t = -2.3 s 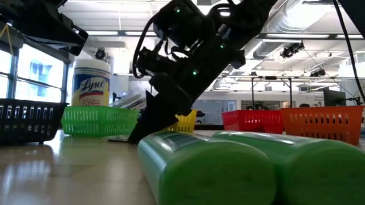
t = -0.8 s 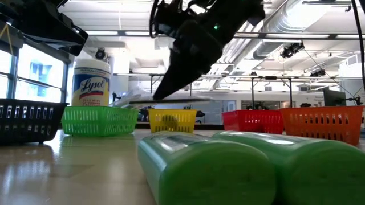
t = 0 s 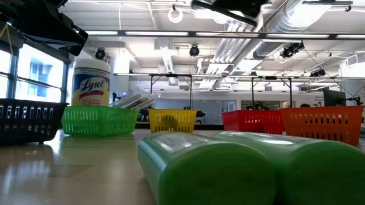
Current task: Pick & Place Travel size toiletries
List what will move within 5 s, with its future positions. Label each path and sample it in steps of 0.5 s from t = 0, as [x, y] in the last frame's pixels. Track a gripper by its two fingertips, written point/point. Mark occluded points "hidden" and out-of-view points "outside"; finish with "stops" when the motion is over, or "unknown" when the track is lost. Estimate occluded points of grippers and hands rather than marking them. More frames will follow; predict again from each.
flat toiletry packet: [224, 13] [234, 36] [244, 60] [254, 83] [257, 77] [269, 58] [285, 59] [286, 48] [268, 71] [253, 92] [254, 109]
robot's left gripper: [85, 43]/[85, 43] [86, 41]/[86, 41] [88, 35]/[88, 35] [88, 35]/[88, 35] [90, 28]/[90, 28] [90, 26]/[90, 26] [91, 24]/[91, 24] [93, 25]/[93, 25] [93, 25]/[93, 25] [92, 26]/[92, 26] [91, 29]/[91, 29]
robot's right gripper: [212, 7]/[212, 7] [241, 42]/[241, 42] [242, 69]/[242, 69] [243, 81]/[243, 81] [243, 78]/[243, 78] [258, 49]/[258, 49] [276, 57]/[276, 58] [276, 41]/[276, 41] [252, 60]/[252, 60] [243, 95]/[243, 95] [242, 117]/[242, 117]

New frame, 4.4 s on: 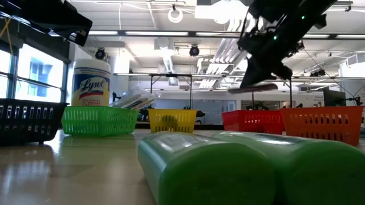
flat toiletry packet: [253, 88] [253, 106] [254, 123] [254, 131] stops
robot's left gripper: [92, 26]/[92, 26] [91, 29]/[91, 29] [91, 29]/[91, 29] [91, 29]/[91, 29] [91, 29]/[91, 29] [91, 30]/[91, 30] [91, 29]/[91, 29] [92, 41]/[92, 41] [100, 52]/[100, 52] [93, 40]/[93, 40] [93, 40]/[93, 40]
robot's right gripper: [242, 87]/[242, 87] [242, 115]/[242, 115] [241, 118]/[244, 118] [235, 82]/[240, 86] [274, 10]/[272, 13] [299, 24]/[299, 25] [305, 29]/[304, 29] [310, 13]/[310, 13] [309, 28]/[309, 28] [309, 31]/[309, 31] [310, 36]/[309, 36]

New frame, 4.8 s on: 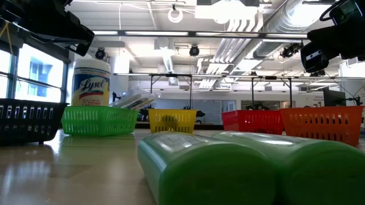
green bottle: [202, 170] [202, 170] [202, 170] [202, 170] [202, 170] [202, 170] [202, 170] [202, 170] [202, 170] [160, 76] [127, 1]
green bottle: [300, 166] [300, 166] [300, 166] [300, 166] [300, 166] [300, 166] [300, 166] [313, 160] [334, 151] [336, 154] [337, 156]
robot's left gripper: [93, 40]/[93, 40] [93, 40]/[93, 40] [59, 7]/[59, 7] outside [100, 30]/[100, 30] [160, 39]/[144, 34] [217, 73]/[141, 83] [227, 137]/[135, 167] [215, 178]/outside [197, 172]/[164, 184] outside
robot's right gripper: [310, 36]/[309, 36] [310, 37]/[309, 37] [310, 38]/[309, 38] [310, 38]/[309, 38] [307, 39]/[307, 39] [307, 40]/[307, 40] [307, 43]/[307, 43] [306, 48]/[306, 48] stops

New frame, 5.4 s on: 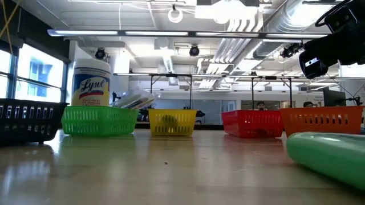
green bottle: hidden [79, 8] [86, 33] [88, 28] [96, 11] [114, 17] [140, 37] [165, 57] [175, 80] [178, 101] [176, 109]
robot's left gripper: outside [95, 8]/outside [96, 38]/[90, 32] [96, 37]/[90, 31] [103, 23]/[99, 16] outside [138, 5]/[138, 5] [161, 54]/[158, 58] [181, 74]/[175, 79] [180, 96]/[173, 100] [180, 107]/[173, 110]

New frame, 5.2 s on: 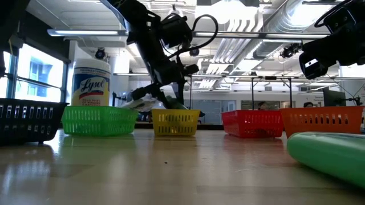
green bottle: [176, 109] [175, 121] stops
robot's left gripper: [179, 107]/[171, 111] [184, 103]/[170, 112] [190, 56]/[174, 69] outside outside [114, 17]/[114, 17] [77, 26]/[77, 26] [26, 31]/outside outside outside outside

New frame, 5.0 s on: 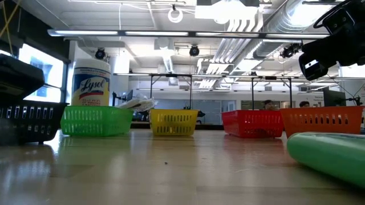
packaged toothbrush: [5, 133] hidden [70, 0] [90, 2] [73, 10] [75, 22] [77, 33] [78, 38] [79, 21] [93, 35] [108, 68]
robot's left gripper: outside outside outside outside [88, 5]/[87, 5] [77, 32]/[77, 32] [79, 47]/[79, 47] [80, 47]/[80, 47] [84, 12]/[84, 12] [98, 27]/[97, 27] [114, 73]/[114, 73]

